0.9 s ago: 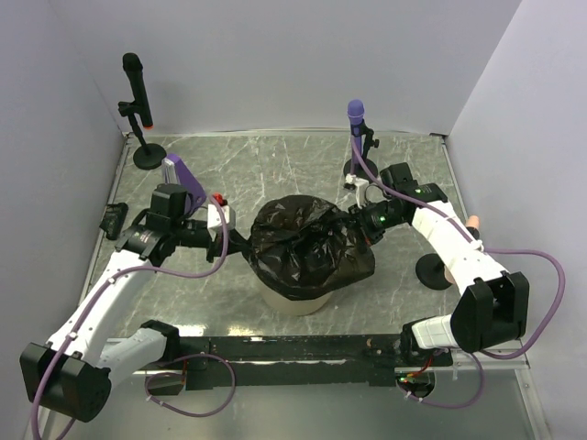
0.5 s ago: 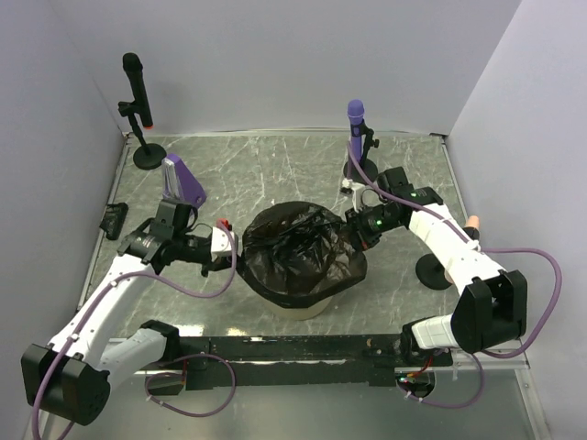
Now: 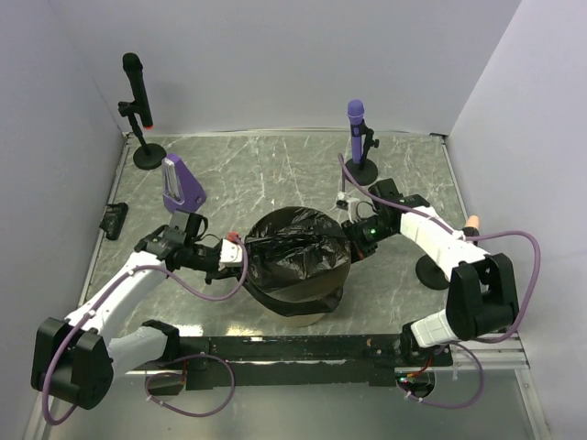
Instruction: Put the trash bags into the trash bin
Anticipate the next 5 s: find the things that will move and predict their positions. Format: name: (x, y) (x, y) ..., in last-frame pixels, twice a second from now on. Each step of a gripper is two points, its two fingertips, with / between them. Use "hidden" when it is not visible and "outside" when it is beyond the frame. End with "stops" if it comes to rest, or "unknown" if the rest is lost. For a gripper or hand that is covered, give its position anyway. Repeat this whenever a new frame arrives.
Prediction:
black trash bag: (297, 259) (297, 259) (297, 259) (289, 253) (272, 233) (278, 237) (284, 243) (288, 258) stops
beige trash bin: (297, 266) (297, 266) (297, 266) (291, 260) (275, 243) (279, 240) (284, 242) (287, 249) stops
robot's left gripper: (244, 274)/(244, 274) (244, 275)/(244, 275) (240, 271)/(240, 271) (239, 265)/(239, 265) (234, 262)/(234, 262) (243, 273)/(243, 273) (242, 272)/(242, 272) (231, 293)/(231, 293) (227, 282)/(223, 304) (222, 244)/(227, 272) (188, 208)/(209, 232)
robot's right gripper: (340, 264)/(340, 264) (342, 258)/(346, 256) (364, 280)/(371, 259) (346, 313)/(344, 280) (322, 256)/(323, 252) (331, 266)/(331, 266) (341, 279)/(341, 279) (349, 302)/(349, 302) (361, 312)/(355, 292) (330, 240)/(332, 210) (288, 246)/(285, 231)

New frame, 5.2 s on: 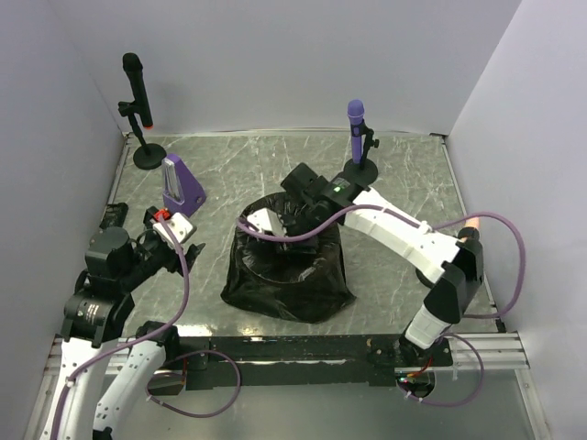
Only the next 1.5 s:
robot's right gripper: (292, 260)/(289, 249) (297, 280)/(295, 273) (297, 286)/(294, 275) (293, 267)/(291, 241)

